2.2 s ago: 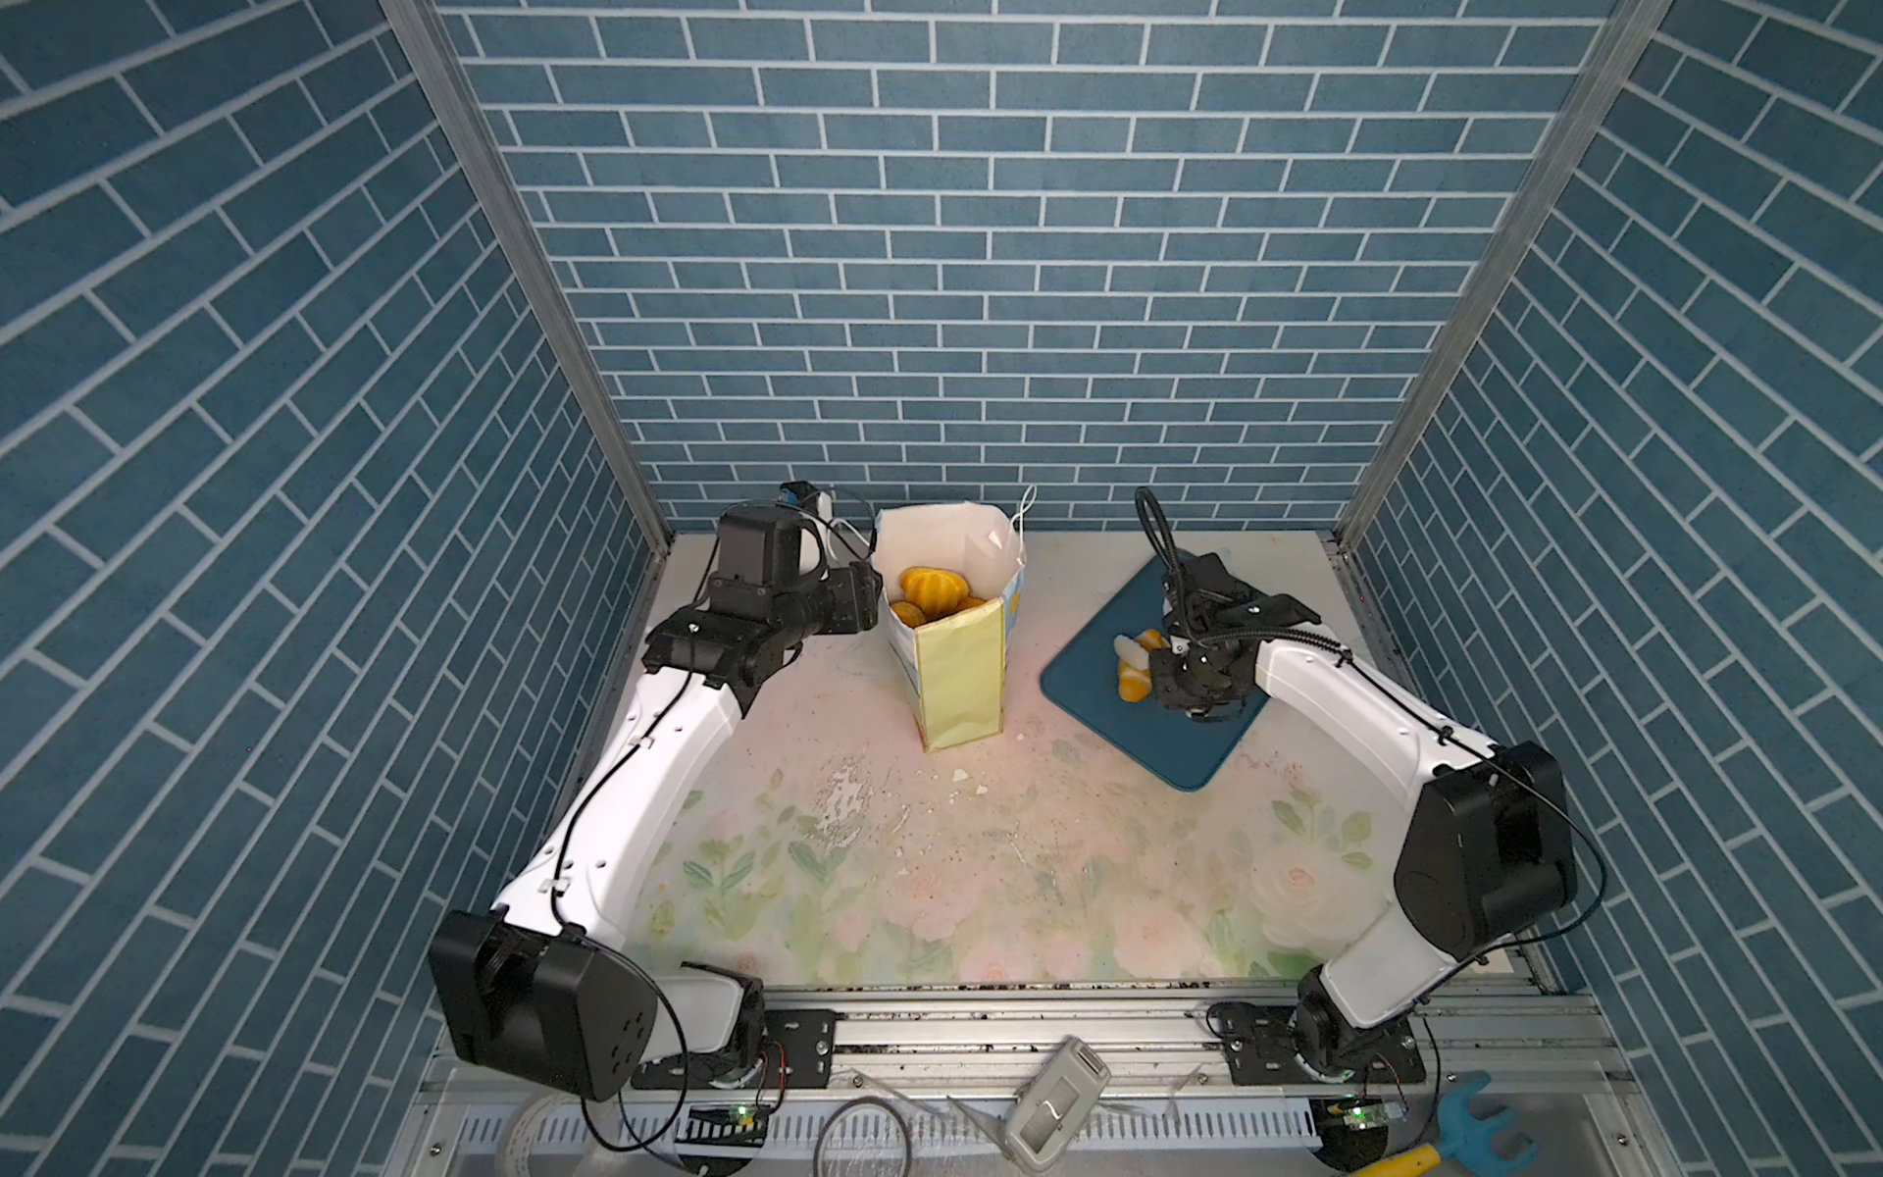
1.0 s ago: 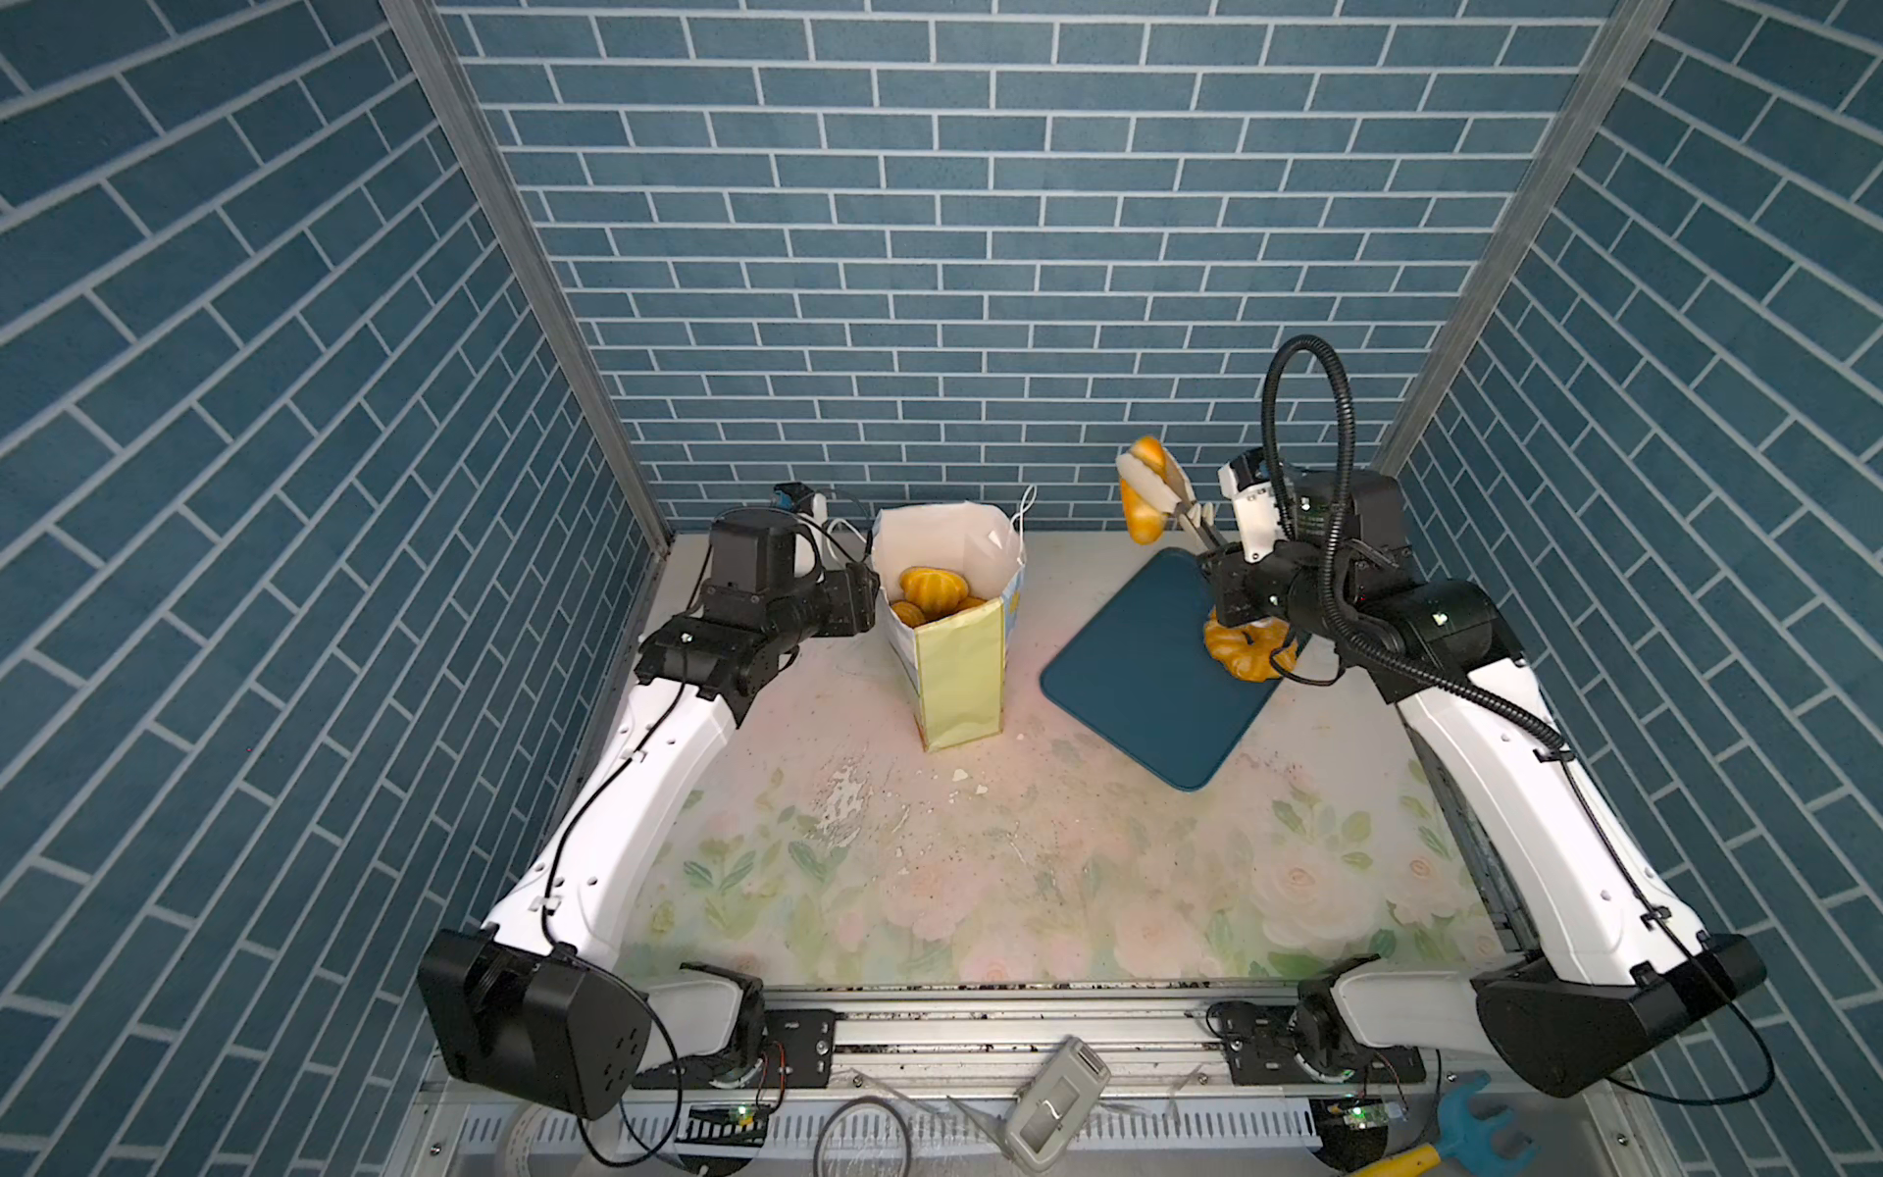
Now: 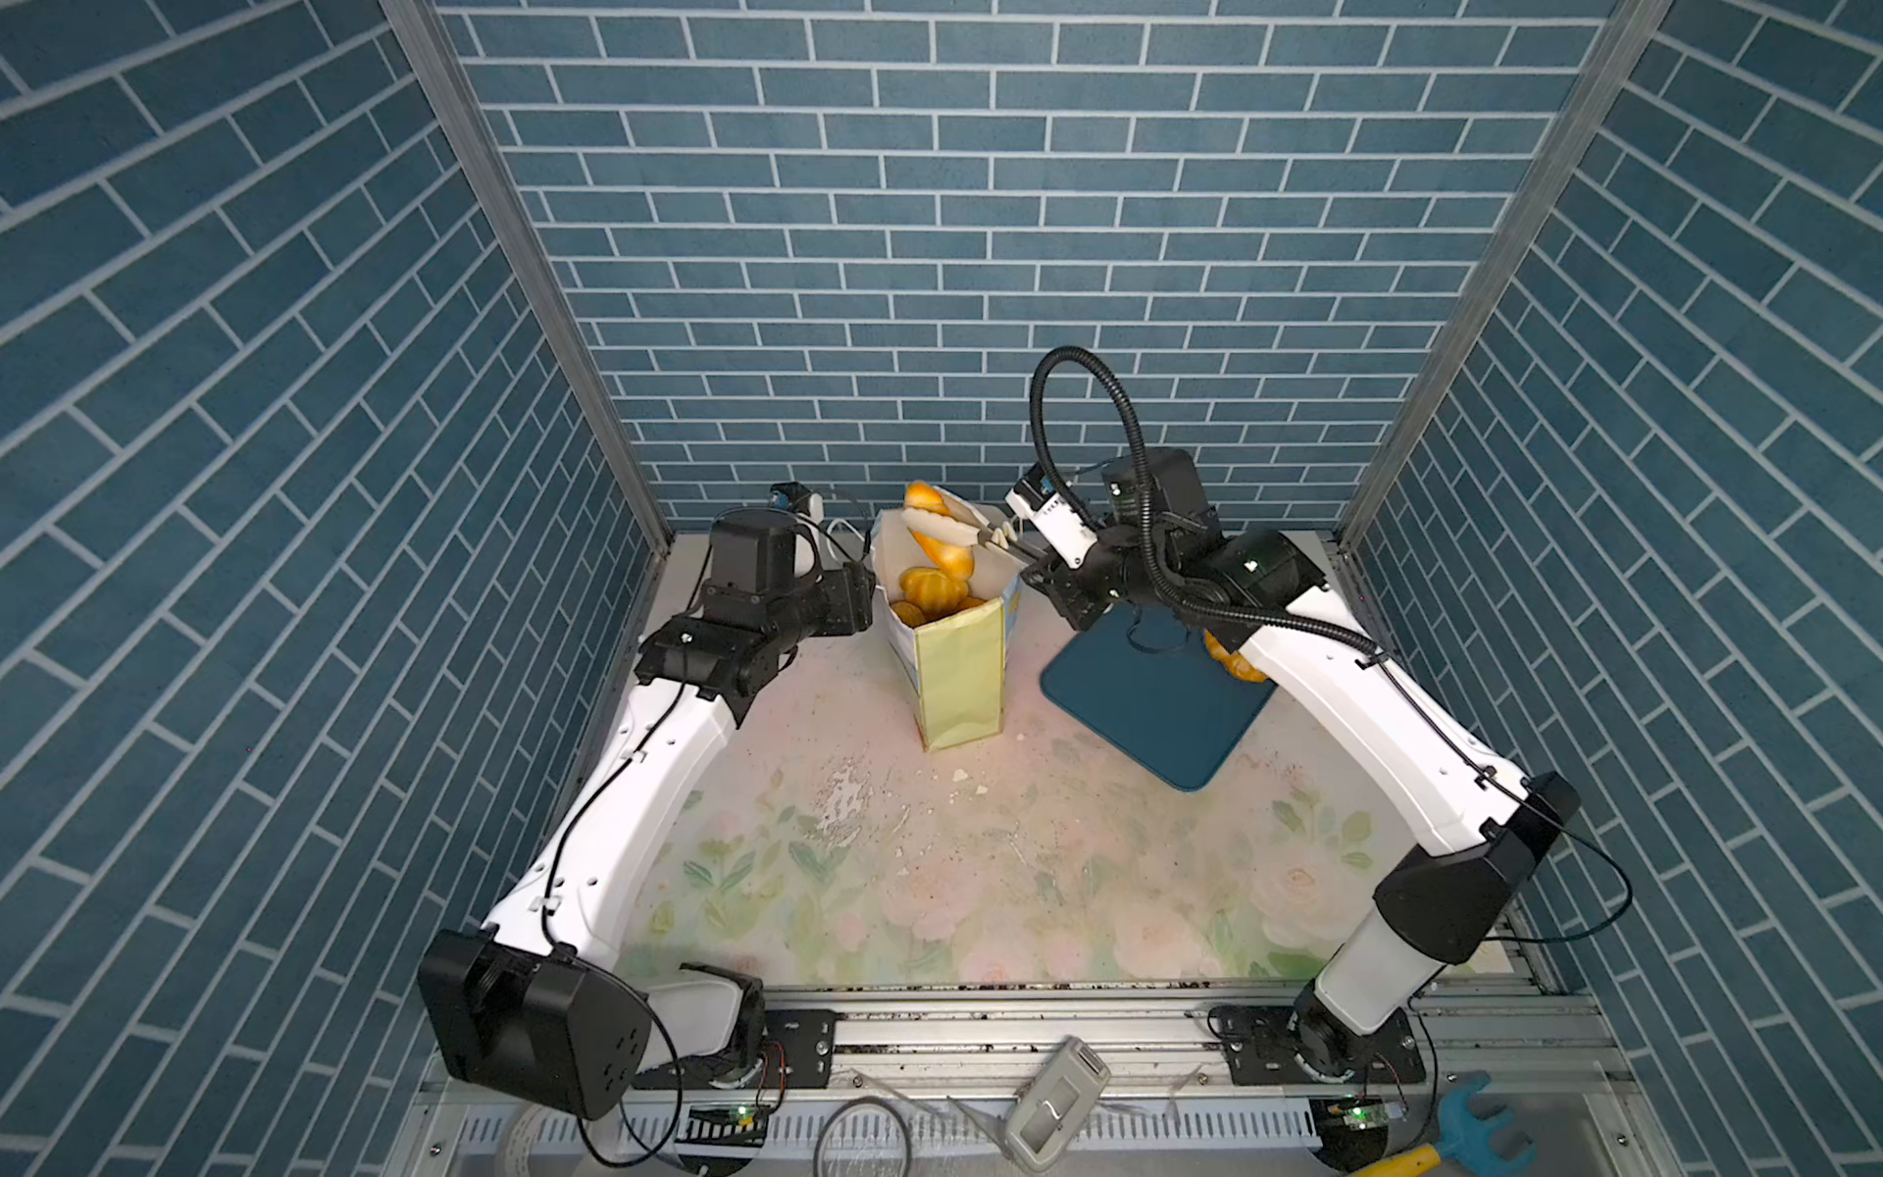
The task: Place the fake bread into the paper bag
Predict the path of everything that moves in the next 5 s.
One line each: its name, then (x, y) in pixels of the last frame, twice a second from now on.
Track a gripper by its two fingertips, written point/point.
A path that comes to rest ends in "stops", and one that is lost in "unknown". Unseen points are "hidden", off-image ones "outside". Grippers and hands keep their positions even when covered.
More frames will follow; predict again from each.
small oblong bread roll: (938, 530) (936, 576) (936, 594) stops
round ridged bread: (1251, 639) (1251, 639) (1251, 639) (1249, 639) (1246, 639) (1242, 639) (1210, 631) (1187, 627) stops
metal tongs with cream tips: (986, 541) (992, 541) (1102, 510) (1220, 553) (1263, 626) (1251, 639) (1219, 651) (1193, 653) stops
robot's right gripper: (1027, 574)/(1041, 559) (1016, 587)/(1040, 562) (1080, 542)/(1110, 519) (1260, 596)/(1298, 591) (1269, 656)/(1305, 656) (1255, 667)/(1290, 668) (1221, 684)/(1248, 683) (1196, 691)/(1225, 685) (1196, 690)/(1223, 682) (1203, 691)/(1222, 683) (1199, 661)/(1219, 656)

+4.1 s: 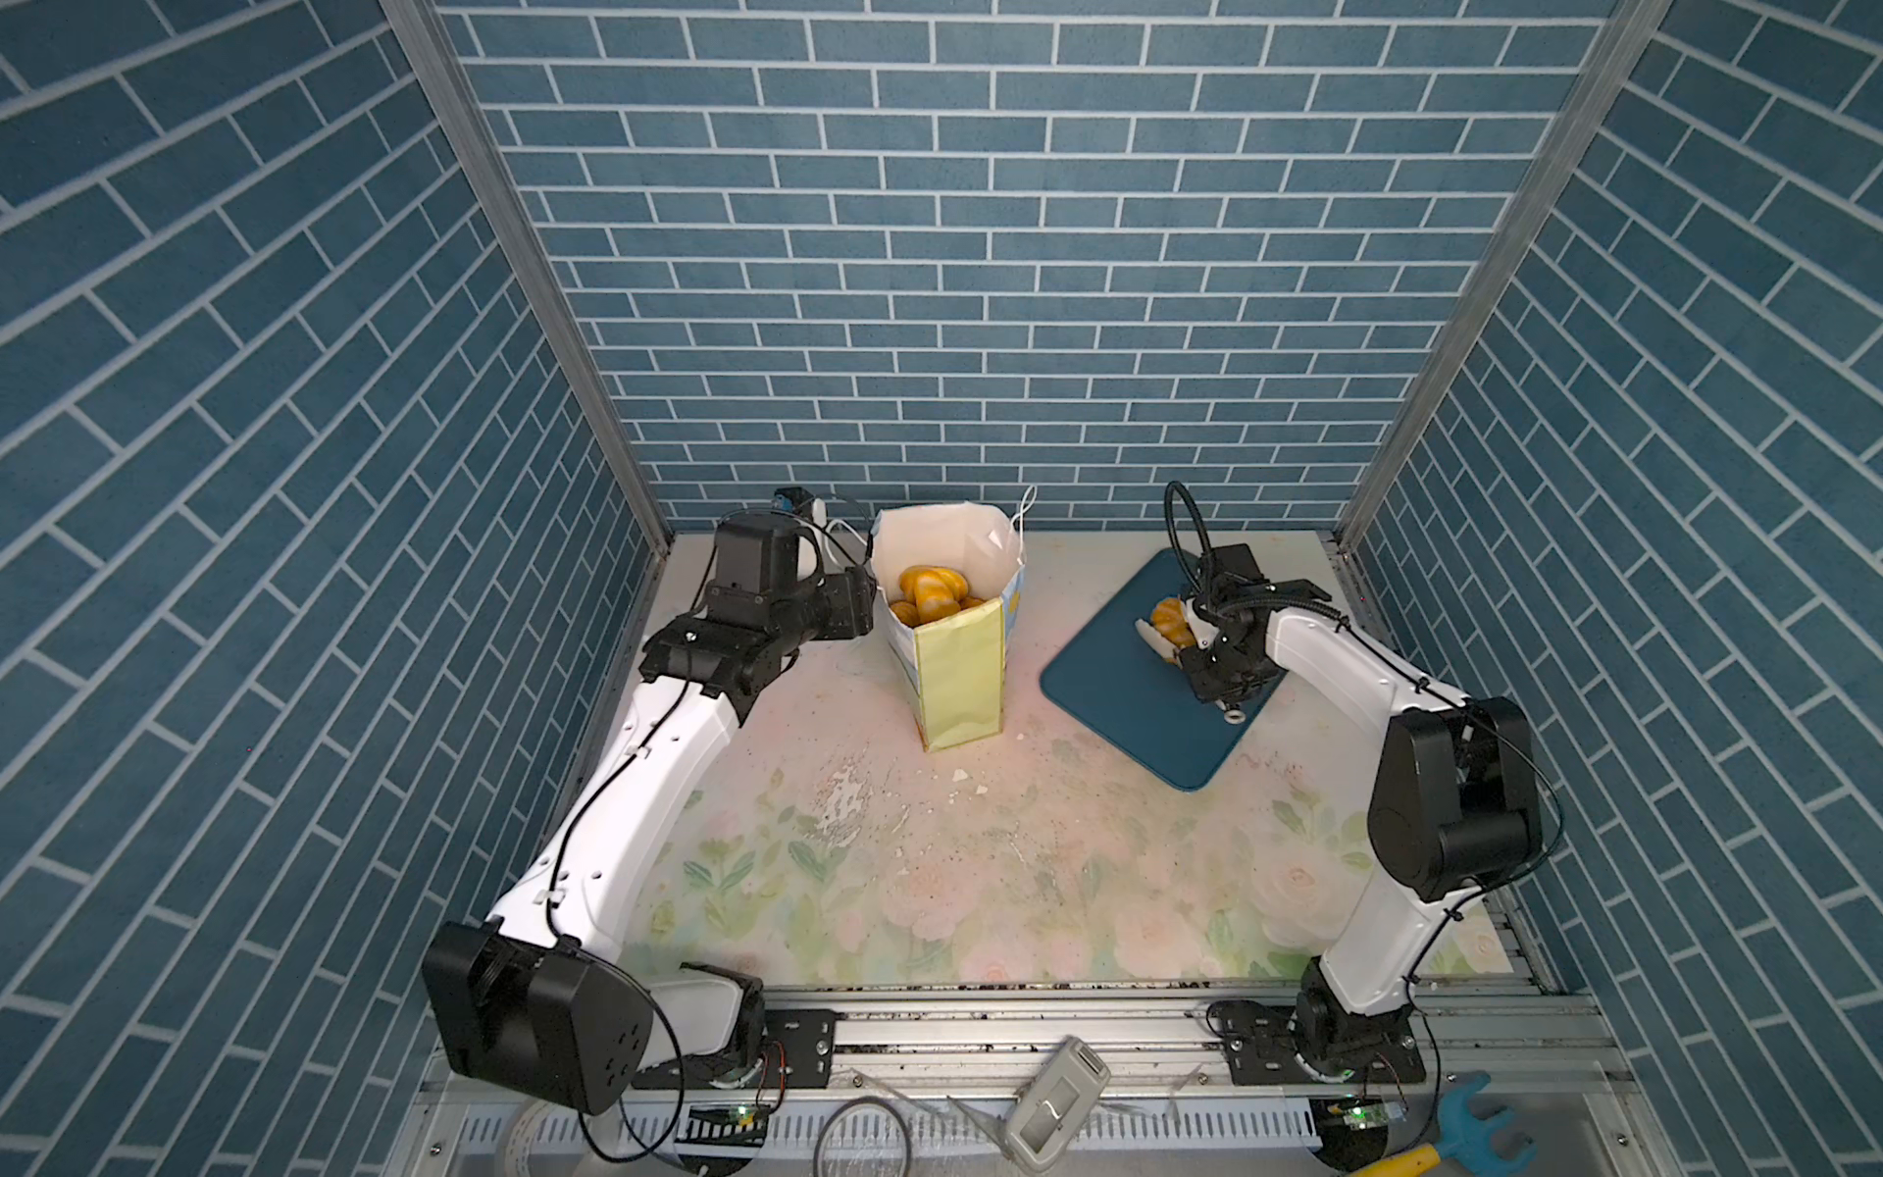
round ridged bread: (1180, 627) (1177, 627) (1174, 627) (1171, 624) (1171, 611) (1171, 597) (1114, 524) (978, 524) (925, 535) (928, 553) (930, 571)
metal tongs with cream tips: (1192, 656) (1189, 649) (1187, 641) (1186, 634) (1189, 624) (1191, 614) (1144, 550) (1020, 548) (980, 542) (994, 533) (1009, 524)
robot's right gripper: (1198, 690)/(1224, 682) (1202, 688)/(1221, 681) (1199, 658)/(1219, 654) (1198, 669)/(1216, 666) (1205, 667)/(1223, 663) (1210, 664)/(1229, 660) (1176, 569)/(1195, 561) (1032, 568)/(1045, 552) (1010, 588)/(1021, 572) (1013, 591)/(1032, 566) (1033, 563)/(1054, 539)

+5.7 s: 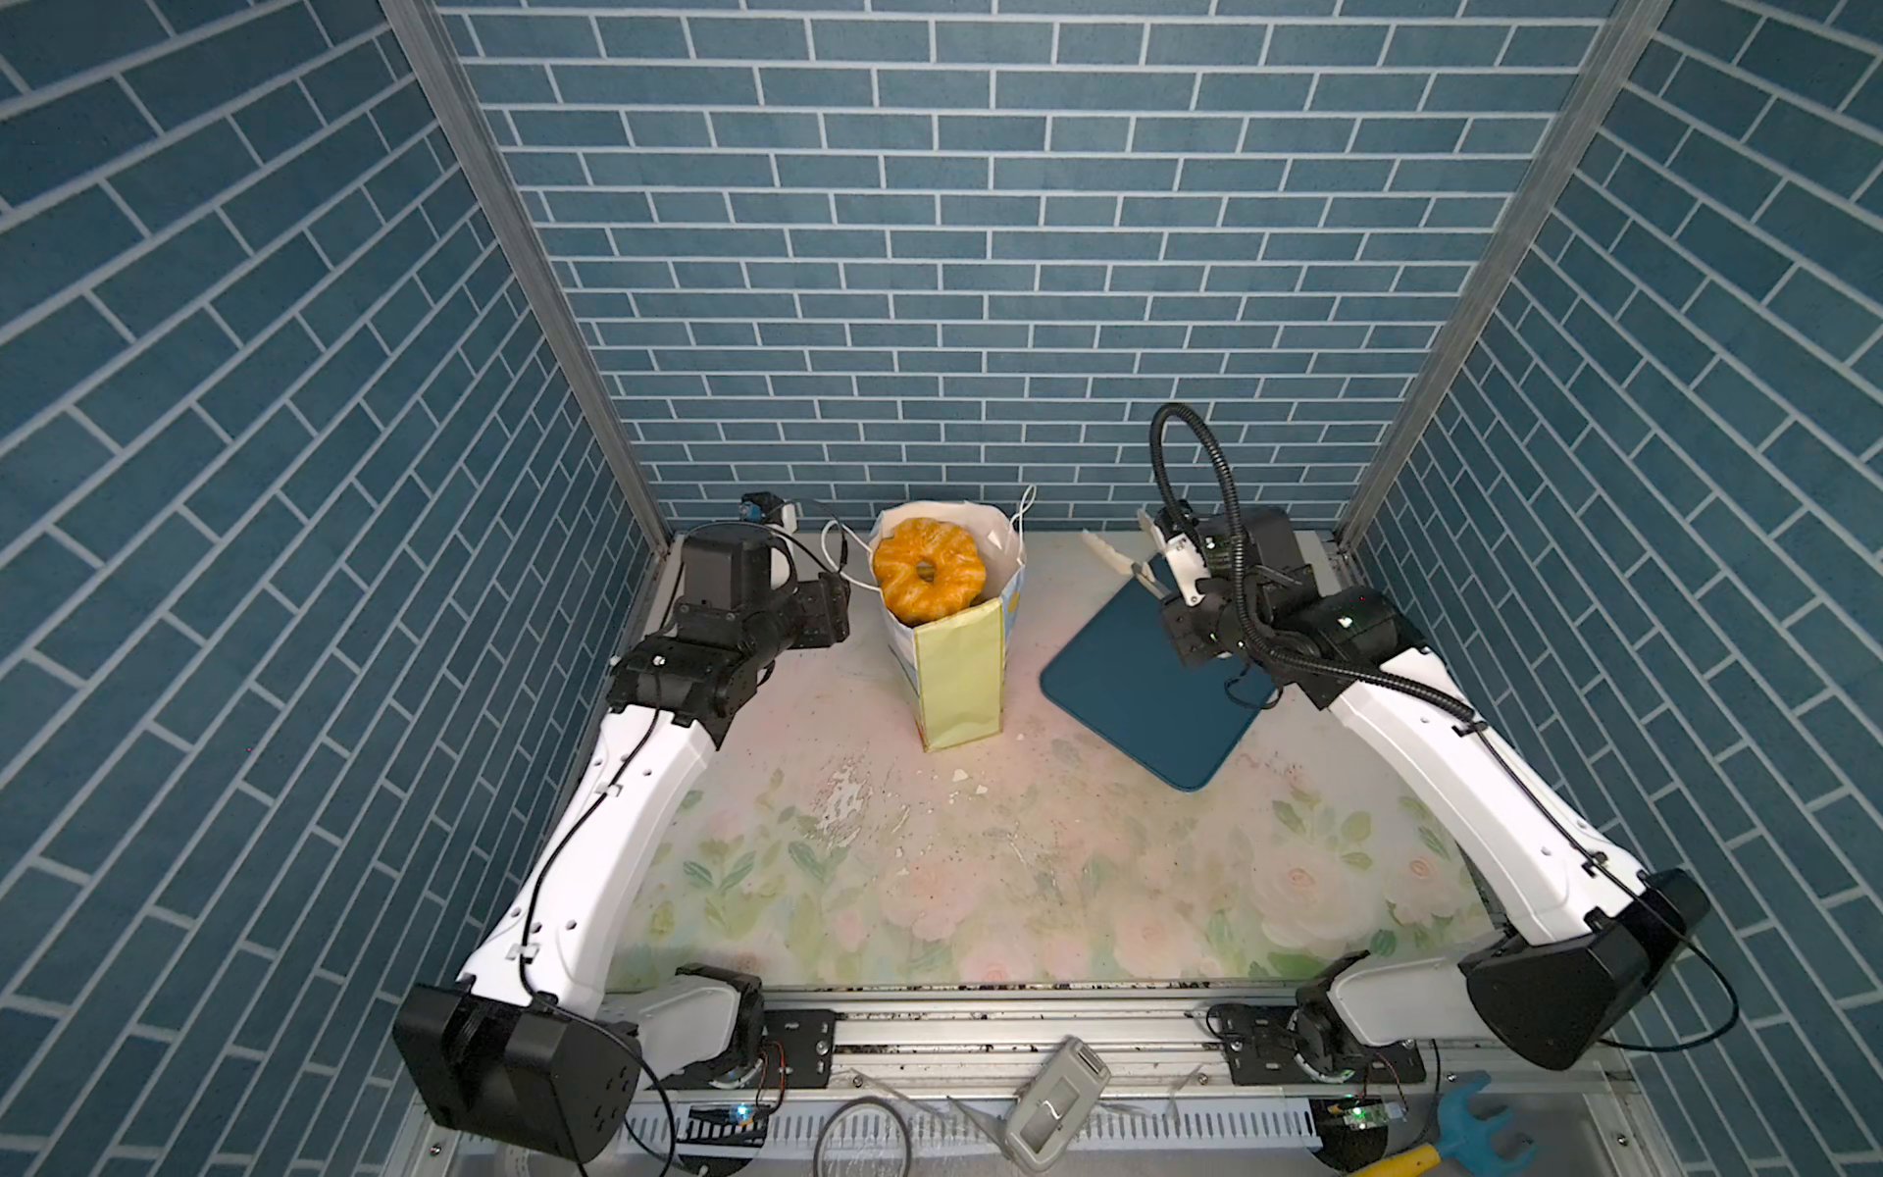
round ridged bread: (930, 568) (930, 568) (930, 568) (923, 569) (902, 572) (889, 574) stops
metal tongs with cream tips: (1153, 574) (1107, 617) (1068, 644) (1044, 664) (1027, 673) (1017, 679) (1023, 708) (1024, 729) stops
paper bag with handles: (950, 624) (950, 624) (950, 624) (943, 624) (921, 625) (903, 627) (903, 627) (877, 634) stops
robot's left gripper: (791, 590)/(846, 587) (778, 590)/(834, 586) (773, 595)/(829, 590) (772, 598)/(828, 592) (773, 600)/(829, 594) (774, 602)/(830, 596) (775, 603)/(830, 597) (770, 602)/(826, 596) (760, 600)/(818, 594) (665, 562)/(732, 551) (605, 681)/(667, 653)
robot's right gripper: (1168, 609)/(1197, 594) (1114, 645)/(1140, 635) (1067, 668)/(1092, 660) (1048, 705)/(1072, 697) (1018, 715)/(1040, 707) (1018, 717)/(1040, 708) (1031, 754)/(1057, 744) (1030, 759)/(1066, 744) (1037, 759)/(1080, 740) (1078, 674)/(1135, 652) (1250, 689)/(1328, 696)

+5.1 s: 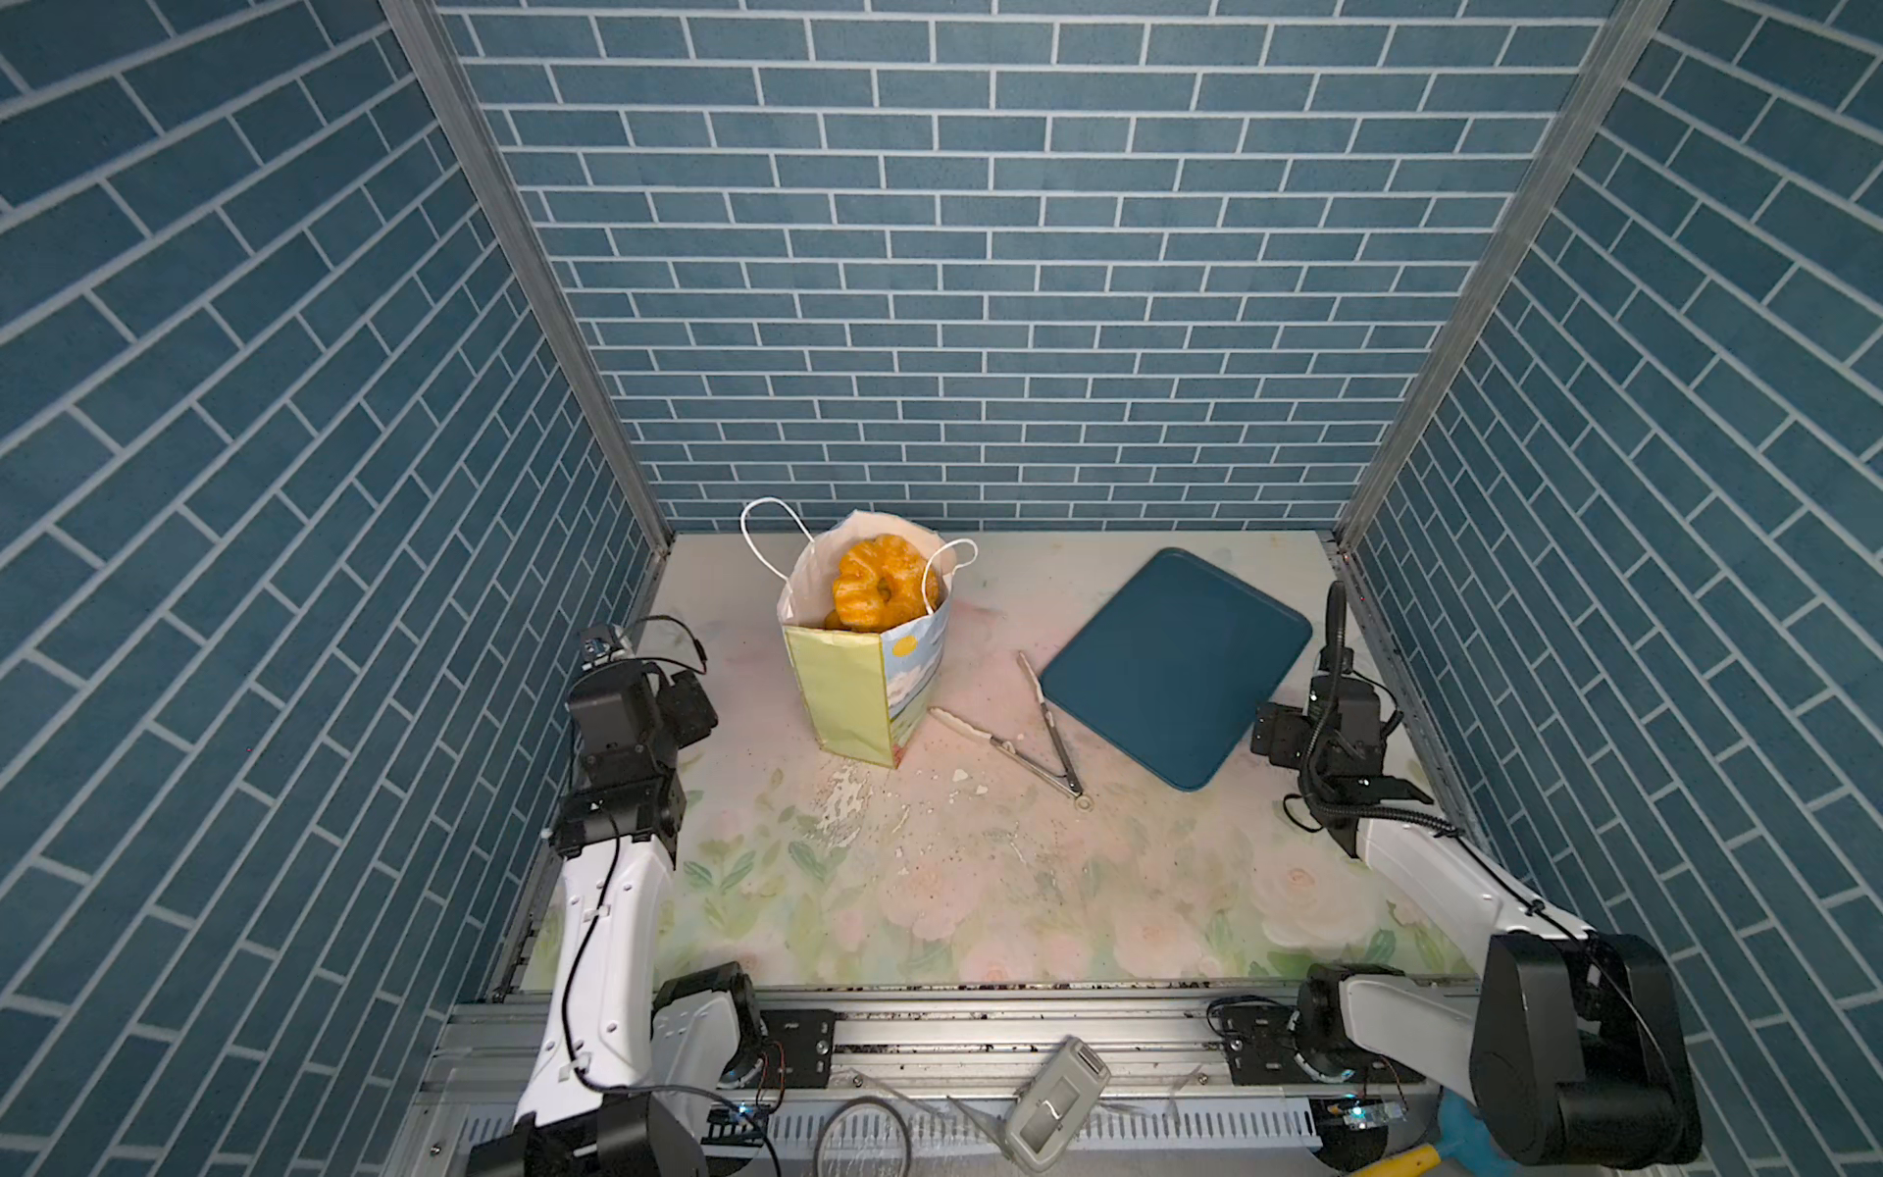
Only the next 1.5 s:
robot's left gripper: (625, 702)/(684, 677) (714, 724)/(782, 715) (723, 714)/(792, 709) (718, 692)/(791, 685)
robot's right gripper: (1269, 711)/(1346, 725) (1270, 708)/(1342, 726) (1249, 689)/(1320, 698) (1247, 691)/(1317, 699)

